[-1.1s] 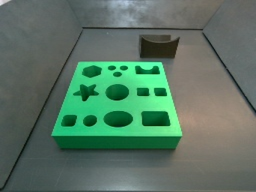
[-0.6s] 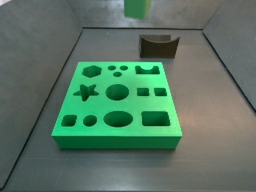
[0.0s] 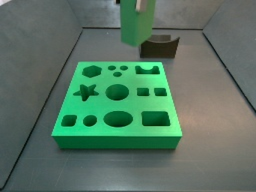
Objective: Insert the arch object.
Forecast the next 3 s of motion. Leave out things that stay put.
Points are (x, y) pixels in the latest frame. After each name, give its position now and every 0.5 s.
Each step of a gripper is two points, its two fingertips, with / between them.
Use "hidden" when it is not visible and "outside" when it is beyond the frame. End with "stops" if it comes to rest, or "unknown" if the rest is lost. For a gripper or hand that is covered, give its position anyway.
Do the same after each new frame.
green arch block: (138, 14) (138, 28) (143, 34) (145, 36) (148, 44) (149, 54) (145, 59)
robot gripper: (140, 11)/(122, 3) (136, 28)/(122, 19) (138, 34)/(129, 26) (136, 36)/(132, 29) (137, 45)/(136, 37) (139, 55)/(138, 46) (135, 59)/(135, 50)

